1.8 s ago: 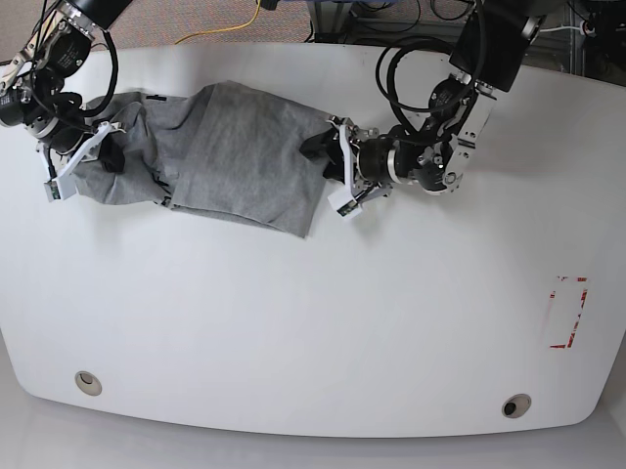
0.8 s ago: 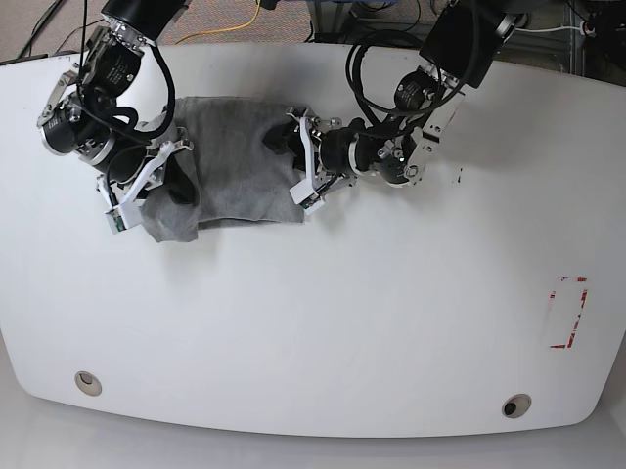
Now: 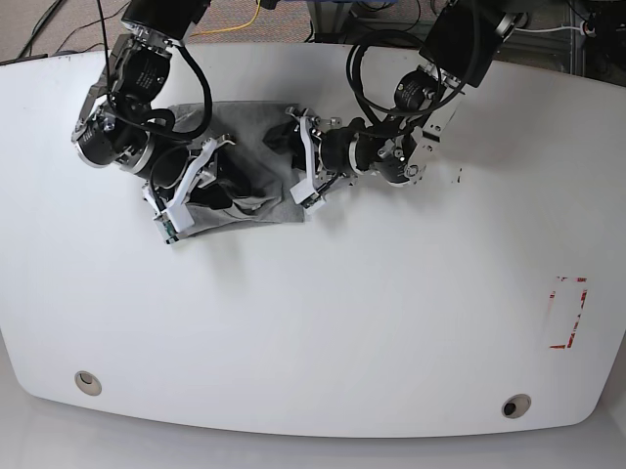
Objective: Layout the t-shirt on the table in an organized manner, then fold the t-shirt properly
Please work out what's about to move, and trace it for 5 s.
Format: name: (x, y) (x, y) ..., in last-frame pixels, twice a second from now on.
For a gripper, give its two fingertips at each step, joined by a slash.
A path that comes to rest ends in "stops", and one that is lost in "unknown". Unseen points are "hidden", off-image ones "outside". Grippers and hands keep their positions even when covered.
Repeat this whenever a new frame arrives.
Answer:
robot's left gripper: (280, 164)/(266, 150) (280, 165)/(266, 150) (280, 164)/(266, 150) (282, 169)/(269, 155) (283, 170)/(269, 156) (281, 170)/(268, 156) (283, 170)/(269, 156) (286, 168)/(272, 154) (323, 221)/(307, 207) (335, 252)/(318, 238) (268, 189)/(254, 172)
robot's right gripper: (245, 197)/(228, 205) (244, 192)/(209, 210) (203, 177)/(165, 193) (219, 150)/(182, 165) (219, 157)/(214, 159) (251, 156)/(247, 158) (280, 157)/(275, 160) (286, 151)/(249, 169) (237, 179)/(199, 200) (180, 233)/(154, 242) (181, 242)/(172, 246)

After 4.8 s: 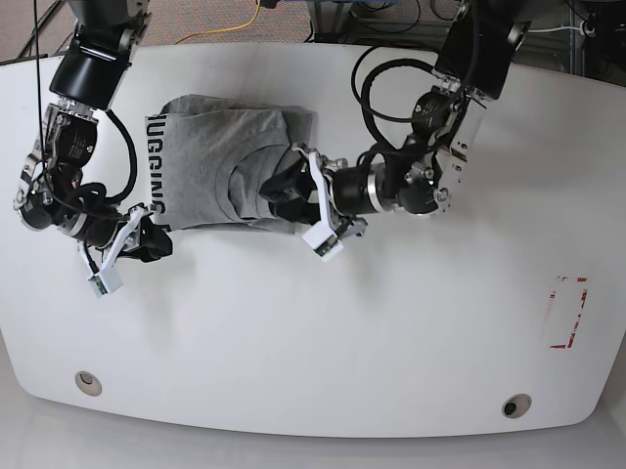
grey printed t-shirt: (227, 165) (226, 165) (226, 165) (248, 173) (283, 186) (292, 194) (292, 194) (292, 195) (292, 197) (316, 199) (396, 202)
robot's left gripper: (281, 217)/(266, 200) (256, 174)/(243, 156) (266, 164)/(256, 145) (296, 210)/(288, 192) (340, 267)/(331, 248) (321, 274)/(309, 253) (318, 209)/(300, 194) (292, 240)/(269, 228) (284, 243)/(264, 231) (295, 225)/(278, 211) (388, 224)/(374, 207)
robot's right gripper: (167, 253)/(159, 256) (192, 220)/(183, 225) (193, 199)/(184, 204) (201, 176)/(191, 179) (217, 180)/(207, 184) (208, 188)/(197, 193) (200, 193)/(189, 198) (137, 203)/(126, 206) (120, 203)/(109, 206) (124, 200)/(113, 203) (125, 201)/(114, 204)

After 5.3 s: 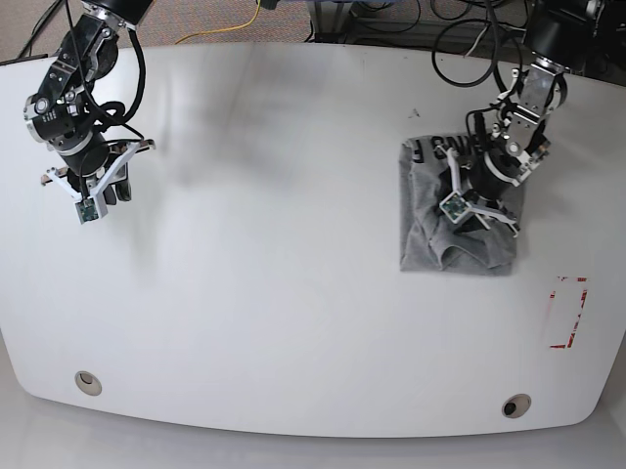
grey printed t-shirt: (463, 204) (535, 203) (586, 196) (605, 180) stops
robot's left gripper: (453, 224)/(439, 207) (529, 225)/(516, 210) (587, 223)/(574, 209) (602, 198)/(588, 185) (607, 203)/(593, 191) (596, 282)/(580, 270) (518, 295)/(497, 286) (477, 183)/(455, 176) (469, 59)/(447, 50) outside outside
robot's right gripper: (126, 200)/(115, 203) (134, 195)/(123, 198) (136, 186)/(125, 189) (136, 185)/(125, 188) (141, 187)/(130, 190) (131, 212)/(119, 215) (160, 213)/(148, 216) (171, 119)/(160, 122) (174, 40)/(164, 43) outside outside

